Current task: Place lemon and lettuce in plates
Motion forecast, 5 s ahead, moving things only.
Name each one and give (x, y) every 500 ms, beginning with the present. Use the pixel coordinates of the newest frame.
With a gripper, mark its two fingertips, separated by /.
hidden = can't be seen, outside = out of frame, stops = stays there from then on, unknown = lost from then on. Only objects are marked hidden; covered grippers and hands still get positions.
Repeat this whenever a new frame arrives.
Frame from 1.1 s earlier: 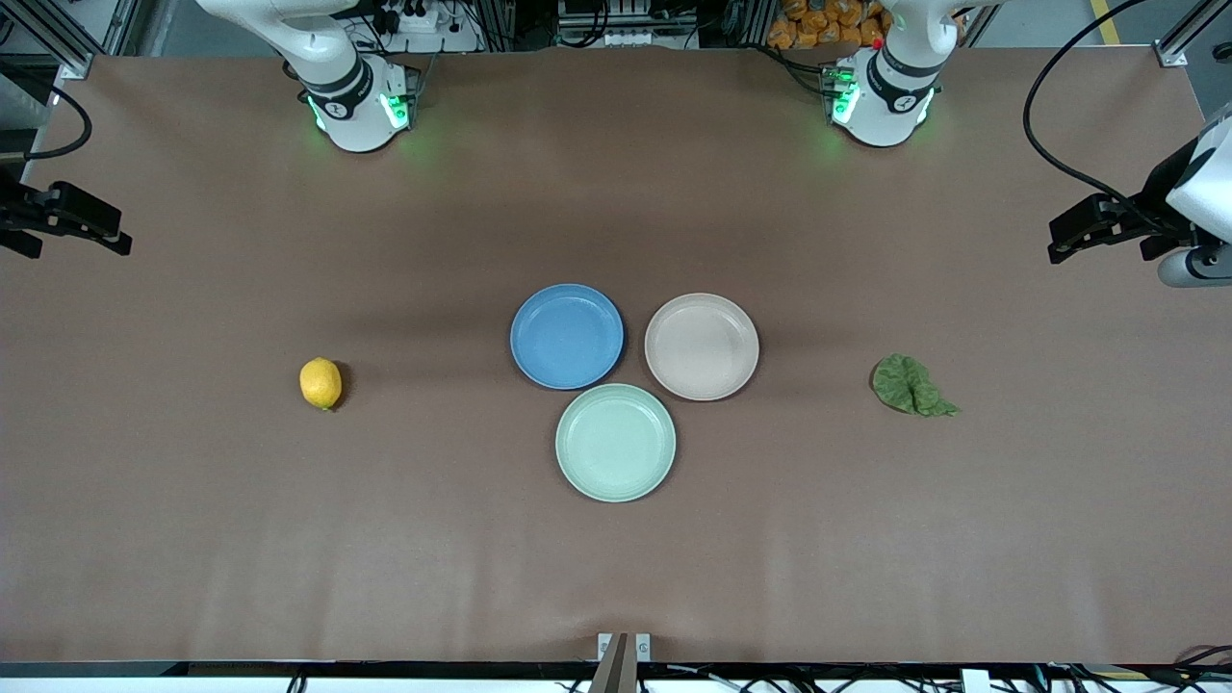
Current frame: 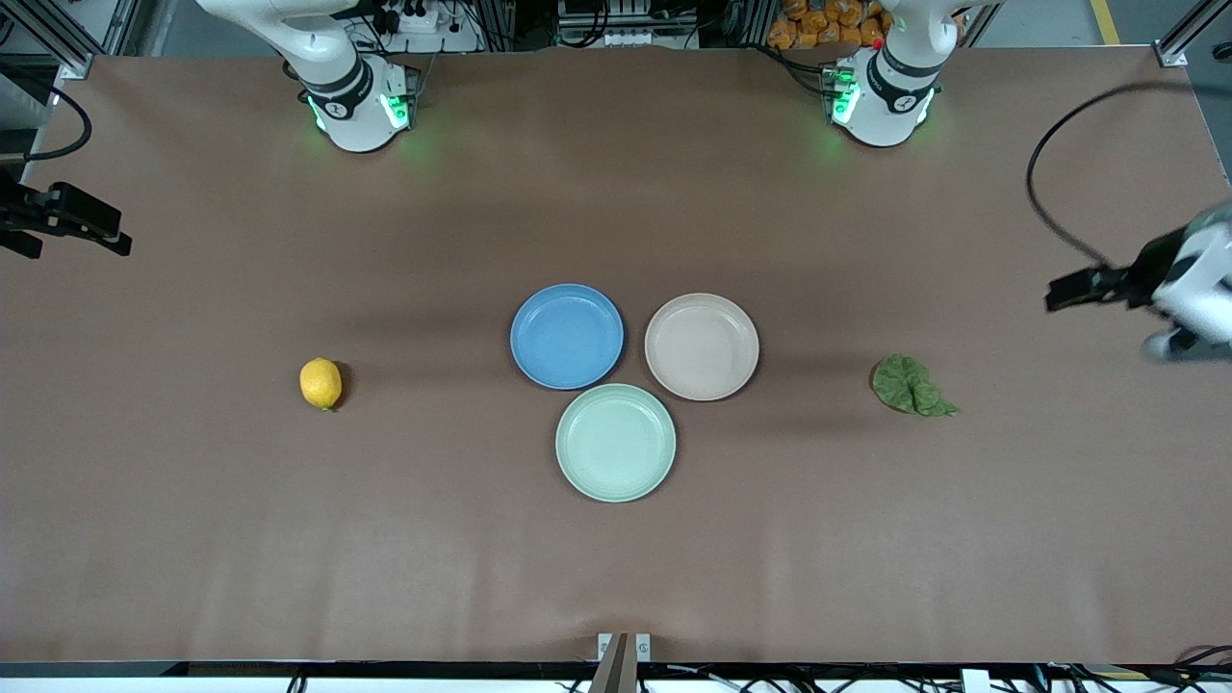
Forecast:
green lettuce leaf: (912, 387) (912, 387) (912, 387) (912, 387) (912, 387) (912, 387) hidden hidden hidden hidden (724, 343)
robot's left gripper: (1047, 308)/(1120, 304) (970, 368)/(1030, 366) (910, 379)/(964, 378) (890, 386)/(937, 385) (901, 387)/(924, 386) (905, 390)/(906, 390) (869, 386)/(870, 386) (788, 366)/(789, 366) (724, 334)/(725, 333) (718, 341)/(728, 337) (703, 380)/(745, 360)
robot's right gripper: (46, 252)/(128, 249) (48, 253)/(129, 250) (100, 281)/(173, 277) (180, 344)/(241, 341) (225, 386)/(281, 384) (270, 397)/(321, 395) (287, 391)/(337, 388) (299, 387)/(347, 384) (315, 391)/(347, 389) (318, 391)/(348, 388) (328, 394)/(358, 390)

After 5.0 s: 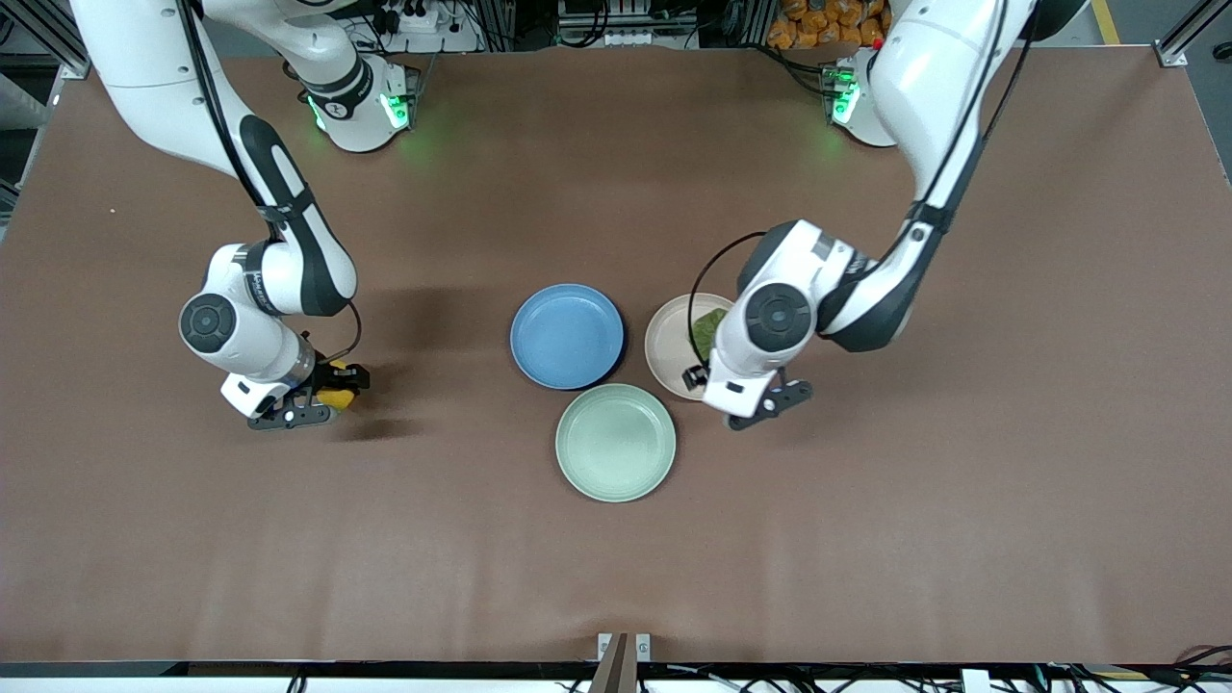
yellow lemon: (335, 389) (405, 380) (488, 355) (547, 328) hidden hidden (564, 325) stops
robot's left gripper: (703, 380)/(745, 360) (804, 402)/(859, 376) (913, 386)/(977, 367) (1003, 318)/(1079, 307) (1028, 265)/(1108, 252) (1034, 251)/(1114, 237) (1022, 246)/(1098, 234) (1050, 245)/(1128, 237) stops
robot's right gripper: (328, 394)/(358, 390) (394, 387)/(424, 383) (474, 366)/(505, 362) (530, 337)/(561, 332) (556, 332)/(585, 327) (548, 336)/(588, 330) (534, 345)/(585, 341) (486, 373)/(541, 367) (381, 390)/(440, 382) (284, 386)/(345, 374) (182, 356)/(248, 345)

